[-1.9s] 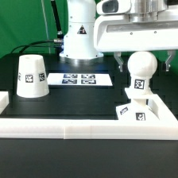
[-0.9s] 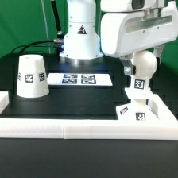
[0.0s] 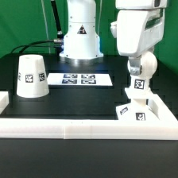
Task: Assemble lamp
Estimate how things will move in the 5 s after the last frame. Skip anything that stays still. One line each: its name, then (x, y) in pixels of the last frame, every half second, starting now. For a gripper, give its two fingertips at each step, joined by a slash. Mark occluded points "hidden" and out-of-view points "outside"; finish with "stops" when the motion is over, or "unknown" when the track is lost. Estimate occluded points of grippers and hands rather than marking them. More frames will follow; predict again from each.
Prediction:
gripper: (137, 73)/(146, 65) (137, 72)/(146, 66) (131, 72)/(151, 67) (129, 70)/(155, 68) (127, 70)/(156, 69) (129, 68)/(156, 70) (134, 67)/(155, 71) (137, 67)/(152, 72) (134, 67)/(160, 71) (130, 69)/(163, 69) (127, 72)/(160, 68)

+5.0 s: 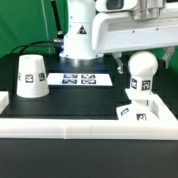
white lamp bulb: (142, 71) (142, 71) (142, 71) (142, 71) (142, 71) (142, 71) (140, 71) (137, 71) stops
white lamp base: (140, 111) (140, 111) (140, 111) (140, 111) (139, 111) (139, 111) (137, 111) (133, 111) stops
gripper: (127, 72)/(160, 68) (132, 72)/(156, 66) (136, 72)/(153, 65) (140, 72)/(146, 64) (139, 72)/(145, 65) (134, 71)/(150, 65) (128, 69)/(152, 66) (122, 70)/(151, 68) (115, 67)/(146, 65) (111, 67)/(141, 66) (97, 62)/(125, 61)

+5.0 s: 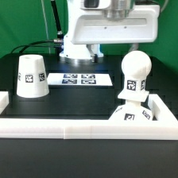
white lamp shade: (32, 77) (32, 77) (32, 77) (32, 77) (32, 77) (32, 77) (32, 77) (32, 77) (32, 76) (38, 72) (59, 59)
gripper: (97, 62)/(125, 61) (74, 62)/(102, 61) (75, 63)/(103, 62) (61, 54)/(88, 53) (45, 50)/(71, 49) (37, 55)/(63, 53) (33, 60)/(59, 58) (32, 64)/(53, 63) (41, 63)/(44, 63) (47, 61)/(49, 60) (74, 45)/(75, 45)

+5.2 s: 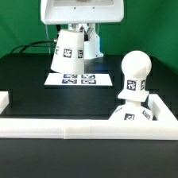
white lamp shade: (70, 53) (70, 54) (92, 43) (112, 29) (124, 25) (134, 24) (138, 35) (134, 50) (137, 64) (138, 69) (137, 76)
gripper: (81, 41)/(83, 41) (83, 42)/(85, 42) (106, 29)/(108, 29) (131, 5)/(133, 5) (132, 5)/(134, 5) (148, 7)/(150, 6) (152, 19)/(154, 19) (149, 34)/(151, 34) (151, 48)/(153, 47) (153, 52)/(155, 52) (139, 44)/(164, 41)

